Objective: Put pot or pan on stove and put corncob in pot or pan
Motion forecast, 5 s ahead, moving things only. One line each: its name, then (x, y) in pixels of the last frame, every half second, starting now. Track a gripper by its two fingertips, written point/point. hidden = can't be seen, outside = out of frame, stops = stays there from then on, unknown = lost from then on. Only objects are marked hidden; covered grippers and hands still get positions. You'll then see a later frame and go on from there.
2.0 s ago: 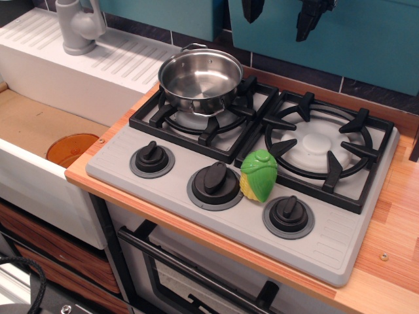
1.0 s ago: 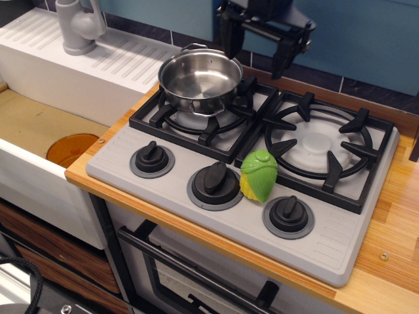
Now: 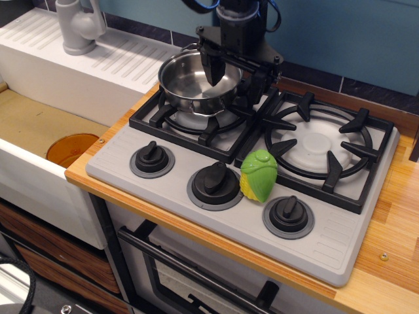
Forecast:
steel pot: (200, 81) (200, 82) (199, 84) (212, 79) (240, 63) (288, 78) (315, 101) (321, 118) (323, 128) stops
black robot gripper: (213, 86)/(252, 105) (218, 96)/(246, 109) (226, 100)/(234, 104) (244, 88)/(251, 91) (278, 71)/(285, 75) (326, 91)/(336, 96) (354, 120)/(364, 125) (355, 133)/(370, 142) (340, 130)/(382, 151) (301, 74)/(353, 101) (311, 71)/(368, 101)

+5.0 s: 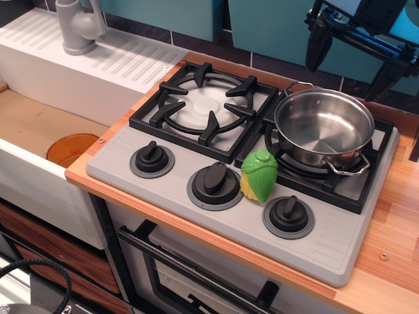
black robot gripper: (311, 71)/(368, 101) (280, 72)/(337, 102) (251, 101)/(308, 132) (237, 138)/(291, 169) (232, 159)/(285, 188) (234, 159)/(285, 188) (244, 160)/(279, 179) (243, 150)/(278, 170) (244, 135)/(279, 156) (242, 132)/(290, 160) (232, 159)/(285, 187)

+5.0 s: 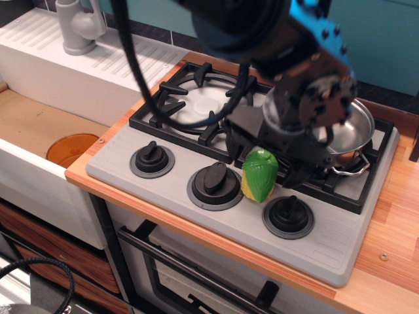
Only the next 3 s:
toy corncob with green husk: (259, 175) (260, 175) (263, 135) (295, 101) (325, 85) (314, 108) (310, 119)
black robot gripper: (232, 159)/(285, 187) (234, 173)/(276, 196) (232, 133)/(277, 160) (263, 101)/(310, 126) (293, 88)/(341, 112) (288, 88)/(344, 117) (264, 59)/(319, 90)

